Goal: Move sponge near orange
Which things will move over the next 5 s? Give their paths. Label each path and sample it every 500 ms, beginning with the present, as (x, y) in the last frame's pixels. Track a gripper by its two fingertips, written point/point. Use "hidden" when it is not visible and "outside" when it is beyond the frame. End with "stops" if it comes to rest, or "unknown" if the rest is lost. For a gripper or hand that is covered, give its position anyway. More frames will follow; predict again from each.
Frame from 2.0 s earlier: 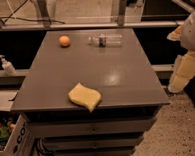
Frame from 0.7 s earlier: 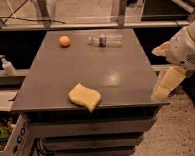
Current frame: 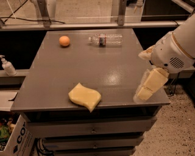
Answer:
yellow sponge: (85, 97) (85, 97) (85, 97) (85, 97) (85, 97) (85, 97) (85, 97) (85, 97) (84, 96) (83, 95) (82, 88)
robot gripper with cream fingers: (136, 101)/(139, 55) (128, 104)/(134, 59) (120, 108)/(127, 62) (102, 117)/(112, 70) (92, 122)/(102, 76) (91, 122)/(101, 76) (90, 122)/(100, 76) (87, 120)/(96, 81) (84, 110)/(90, 88) (84, 107)/(89, 88) (83, 97)/(88, 81)

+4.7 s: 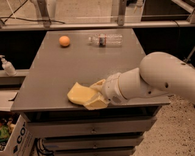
yellow sponge: (83, 95) (81, 84) (79, 78) (77, 74) (75, 69) (74, 50) (73, 45) (72, 43) (73, 45) stops
robot gripper with cream fingers: (84, 105)/(89, 88) (83, 93)/(87, 78) (80, 86)/(85, 72) (78, 82)/(83, 68) (75, 77)/(80, 64) (74, 57)/(79, 47) (73, 52)/(78, 43) (72, 50)/(77, 42) (73, 51)/(78, 43) stops

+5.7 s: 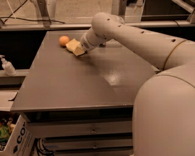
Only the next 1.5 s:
robot gripper with cream fingers: (73, 52)/(78, 44) (71, 57)/(80, 39) (71, 60)/(82, 37) (71, 62)/(83, 37)

